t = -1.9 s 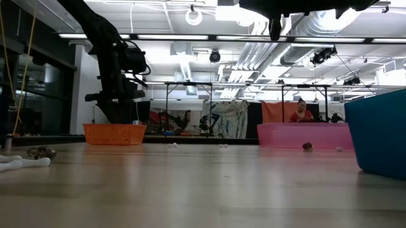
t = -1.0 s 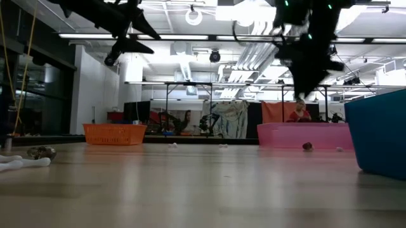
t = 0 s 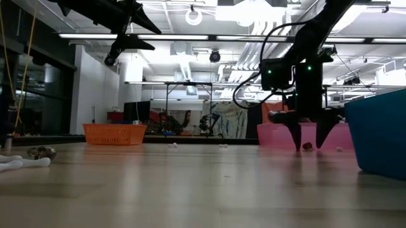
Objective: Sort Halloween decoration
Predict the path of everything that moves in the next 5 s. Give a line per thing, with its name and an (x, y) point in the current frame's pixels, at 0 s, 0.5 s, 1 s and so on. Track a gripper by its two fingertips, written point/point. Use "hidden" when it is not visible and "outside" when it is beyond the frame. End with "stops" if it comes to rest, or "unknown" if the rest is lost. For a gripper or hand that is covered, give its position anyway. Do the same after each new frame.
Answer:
small brown stone-like ornament: (308, 146) (306, 146) (302, 144) (257, 94) (212, 22) (202, 4) hidden hidden hidden hidden (211, 5)
robot's left gripper: (155, 48)/(161, 35) (155, 48)/(161, 35) (155, 48)/(161, 35) (155, 48)/(161, 35) (167, 28)/(170, 15) (188, 13)/(190, 7) (204, 7)/(208, 12) outside outside/(216, 2) (214, 1)/(215, 2) (212, 3)/(213, 4)
robot's right gripper: (299, 148)/(318, 146) (302, 147)/(309, 147) (301, 147)/(308, 147) (265, 111)/(270, 112) (206, 11)/(209, 16) outside/(205, 4) (206, 1)/(208, 9) outside/(207, 2) outside/(207, 2) outside/(207, 2) outside/(220, 9)

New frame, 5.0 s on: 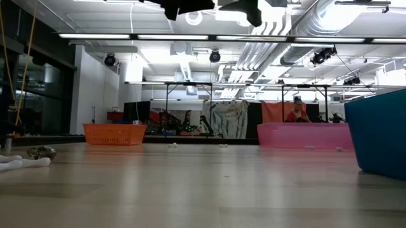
small brown stone-like ornament: (211, 5) (177, 12) hidden hidden hidden hidden hidden hidden hidden hidden hidden
robot's left gripper: (212, 3)/(213, 4) (175, 21)/(176, 20) outside outside (148, 58)/(150, 56) (119, 125)/(122, 124) (112, 131)/(118, 131) (121, 117)/(131, 116) (133, 49)/(141, 42) (131, 42)/(140, 35) (132, 43)/(140, 36)
robot's right gripper: outside/(220, 9) (255, 18)/(262, 35) (237, 2)/(240, 20) outside/(226, 0) outside/(226, 1) outside/(227, 3) outside/(227, 3) outside/(227, 5) outside/(229, 7) stops

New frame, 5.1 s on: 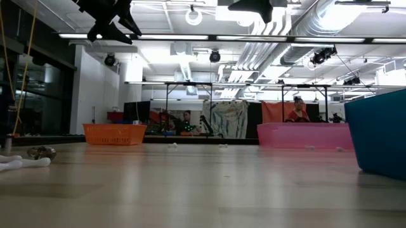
dark metallic skull ornament: (41, 153) (41, 153) (41, 153) (41, 153) (41, 153) (41, 153) (42, 153) (44, 153) (46, 154) (49, 154) (50, 154)
robot's left gripper: (132, 43)/(140, 36) (134, 43)/(142, 35) (141, 33)/(147, 25) (107, 27)/(108, 5) (64, 85)/(34, 80) (60, 127)/(23, 127) (66, 142)/(33, 143) (61, 154)/(27, 155) (64, 163)/(31, 167) (57, 164)/(44, 166) (58, 164)/(48, 166)
robot's right gripper: outside/(229, 9) outside/(230, 11) (226, 2)/(234, 17) (227, 6)/(235, 21) (230, 17)/(238, 29) (231, 18)/(239, 30) (232, 20)/(240, 32) stops

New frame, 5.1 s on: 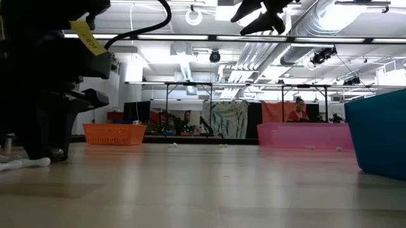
dark metallic skull ornament: (51, 154) (97, 121) (175, 20) hidden hidden (148, 58) (109, 123) hidden hidden hidden hidden
robot's left gripper: (58, 165)/(49, 166) (100, 124)/(96, 122) (179, 24)/(179, 20) outside outside (148, 61)/(151, 60) (108, 123)/(112, 123) (107, 129)/(112, 130) (116, 123)/(127, 123) (154, 55)/(160, 47) (147, 52)/(148, 44)
robot's right gripper: (233, 22)/(241, 33) (233, 22)/(241, 33) (234, 24)/(242, 35) (229, 14)/(237, 29) (226, 3)/(232, 20) (226, 6)/(233, 22) (226, 6)/(233, 22) (226, 6)/(233, 22) (227, 8)/(234, 24) stops

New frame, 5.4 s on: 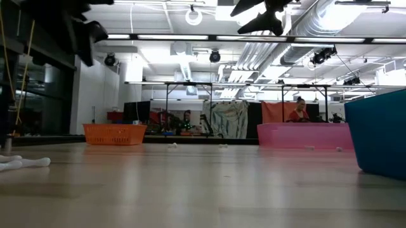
white plastic bone: (4, 159) (4, 159) (4, 159) (5, 159) (9, 159) (10, 159) (10, 159) (12, 159) (15, 158) (70, 144) (138, 127)
robot's left gripper: (89, 65)/(73, 56) (32, 108)/outside (25, 153)/outside (22, 161)/outside (19, 163)/(18, 163) (18, 164)/(18, 164) (17, 164)/(17, 164) (17, 164)/(17, 164) (19, 164)/(19, 164) (58, 160)/(58, 160) (146, 143)/(146, 143)
robot's right gripper: (231, 17)/(239, 32) (237, 25)/(244, 39) (238, 27)/(246, 40) stops

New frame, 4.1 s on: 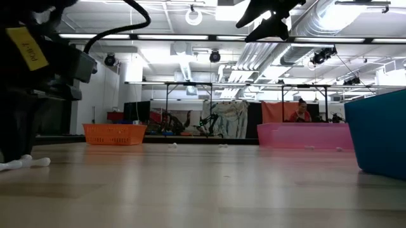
white plastic bone: (15, 158) (83, 141) (151, 123) hidden hidden hidden hidden hidden hidden hidden hidden
robot's left gripper: (23, 164)/(23, 164) (71, 159)/(71, 159) (161, 137)/(161, 137) (195, 41)/(195, 41) outside outside outside outside outside outside outside
robot's right gripper: (238, 28)/(246, 41) (238, 28)/(246, 41) (238, 28)/(246, 41) (238, 28)/(246, 41) (229, 15)/(233, 26) outside outside (224, 17)/(224, 17) (224, 21)/(224, 21) (224, 26)/(224, 26) (224, 26)/(224, 26)

